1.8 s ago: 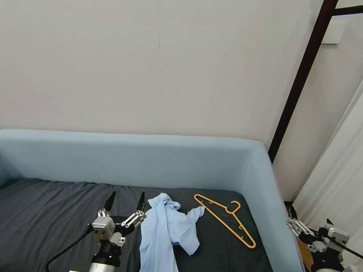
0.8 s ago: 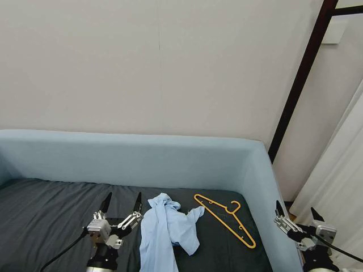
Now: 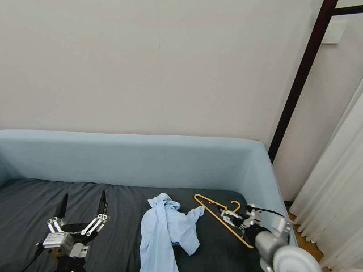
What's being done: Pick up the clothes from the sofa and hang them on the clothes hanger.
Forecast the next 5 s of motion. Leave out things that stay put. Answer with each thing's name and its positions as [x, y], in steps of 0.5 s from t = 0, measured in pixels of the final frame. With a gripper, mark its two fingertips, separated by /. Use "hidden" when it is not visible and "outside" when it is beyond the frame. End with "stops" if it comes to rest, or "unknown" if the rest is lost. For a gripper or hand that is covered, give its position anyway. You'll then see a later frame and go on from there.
light blue shirt: [166, 233] [166, 233] [166, 233] [166, 233] [166, 233] [165, 228] [183, 188] [191, 171] [185, 199] [181, 223] [181, 223]
robot's left gripper: [67, 196]/[101, 193] [64, 199]/[99, 195] [58, 195]/[96, 192] [58, 196]/[96, 193] [58, 195]/[96, 193] [58, 195]/[96, 193] [53, 194]/[91, 192] [48, 195]/[87, 191] [48, 198]/[86, 194] [50, 211]/[86, 206] [50, 224]/[82, 221]
robot's right gripper: [237, 214]/[219, 207] [200, 209]/[186, 205] [190, 216]/[177, 210] [186, 219]/[175, 217] [182, 215]/[181, 215] [174, 186]/[173, 186] [182, 143]/[182, 143] [195, 123]/[195, 123] [181, 148]/[181, 148] [183, 248]/[181, 251] [175, 224]/[169, 235]

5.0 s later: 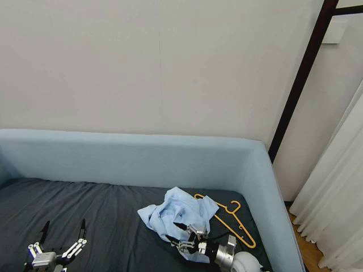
light blue shirt: [181, 223] [181, 223] [181, 223] [181, 223] [186, 205] [201, 168] [217, 144] [240, 130] [220, 197] [201, 226] [197, 229]
robot's left gripper: [50, 224]/[82, 221] [59, 227]/[91, 225] [54, 229]/[88, 227] [54, 229]/[87, 227] [53, 226]/[87, 224] [49, 223]/[84, 220] [44, 222]/[80, 219] [48, 221]/[83, 218] [40, 224]/[77, 220] [20, 233]/[60, 227] [33, 230]/[71, 225]
robot's right gripper: [175, 224]/[169, 235] [209, 219]/[194, 217] [203, 222]/[192, 221] [198, 219]/[195, 219] [197, 170]/[197, 170] [208, 95]/[208, 95] [234, 41]/[234, 40] [272, 8]/[272, 8] [189, 118]/[189, 118] [152, 209]/[150, 210] [161, 212]/[150, 220]

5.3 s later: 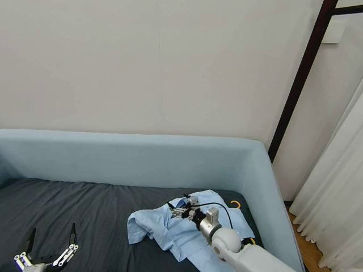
light blue shirt: [196, 230] [196, 230] [196, 230] [196, 230] [195, 229] [196, 222] [205, 185] [209, 138] [205, 178] [202, 217] [200, 233]
robot's left gripper: [36, 231]/[72, 226] [34, 232]/[71, 227] [26, 235]/[65, 229] [30, 234]/[67, 228] [33, 233]/[69, 228] [35, 231]/[71, 226] [42, 225]/[77, 221] [45, 221]/[80, 218] [46, 224]/[82, 219] [45, 230]/[80, 225] [47, 233]/[82, 228]
robot's right gripper: [187, 194]/[172, 201] [198, 192]/[187, 201] [199, 193]/[188, 202] [192, 198]/[187, 203] [189, 201]/[189, 201] [196, 174]/[196, 174] [212, 102]/[212, 102] [246, 47]/[245, 47] [211, 127]/[211, 127] [184, 195]/[184, 195] [166, 192]/[162, 196]

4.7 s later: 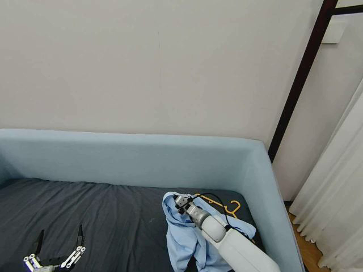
light blue shirt: [200, 233] [199, 233] [199, 233] [199, 233] [199, 232] [200, 229] [209, 188] [219, 147] [226, 152] [217, 165] [202, 170]
robot's left gripper: [44, 233]/[79, 228] [52, 232]/[86, 227] [50, 231]/[84, 226] [44, 232]/[78, 227] [48, 230]/[82, 226] [56, 229]/[88, 225] [83, 203]/[112, 205] [92, 189]/[121, 194] [116, 198]/[142, 209] [150, 201]/[172, 213] [160, 194]/[181, 200]
robot's right gripper: [174, 195]/[174, 196] [177, 190]/[171, 198] [189, 196]/[179, 212] [186, 198]/[178, 208] [186, 200]/[184, 202] [180, 171]/[180, 171] [209, 85]/[209, 85] [242, 35]/[242, 36] [246, 24]/[246, 24] [228, 66]/[228, 66] [208, 65]/[208, 65]

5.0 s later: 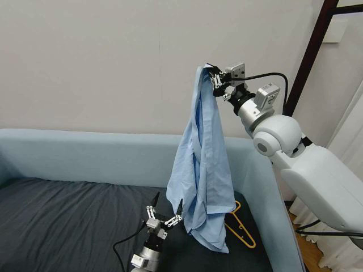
light blue shirt: [202, 170] [198, 170] [199, 170] [199, 172] [177, 173] [149, 173] [184, 187] [185, 190] [186, 192] [186, 196] [186, 196]
robot's left gripper: [160, 194]/[181, 200] [169, 196]/[186, 202] [177, 197]/[183, 198] [172, 185]/[172, 185] [136, 152]/[136, 152] [118, 102]/[118, 102] [138, 152]/[138, 152] [134, 162]/[137, 163] [104, 184]/[120, 184] [137, 179]/[160, 185] [165, 202]/[185, 216]
robot's right gripper: [208, 65]/[208, 65] [208, 65]/[208, 65] [207, 66]/[207, 66] [214, 73]/[214, 73] [211, 75]/[211, 75] [221, 77]/[221, 77] [220, 72]/[220, 72] [205, 84]/[205, 84] [199, 90]/[199, 90] [194, 94]/[194, 94] [197, 94]/[197, 94]

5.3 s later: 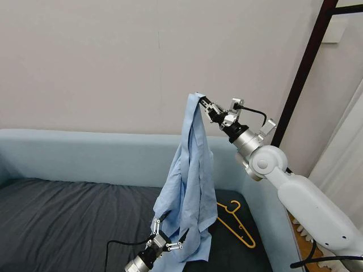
light blue shirt: [186, 197] [186, 197] [188, 197] [188, 198] [186, 198] [183, 198] [184, 197] [195, 193] [191, 193] [192, 194] [193, 196]
robot's left gripper: [169, 214]/[186, 231] [165, 221]/[179, 237] [174, 212]/[187, 221] [181, 213]/[187, 216] [184, 214]/[184, 214] [178, 174]/[178, 174] [117, 143]/[117, 143] [131, 178]/[131, 178] [128, 202]/[136, 204] [140, 205]/[158, 219] [162, 173]/[183, 186]
robot's right gripper: [198, 94]/[198, 94] [201, 95]/[201, 95] [204, 96]/[204, 96] [204, 97]/[203, 97] [211, 99]/[211, 99] [218, 102]/[218, 102] [233, 95]/[233, 95] [231, 78]/[231, 78] [222, 75]/[221, 75] [217, 76]/[217, 76] [214, 83]/[214, 83]

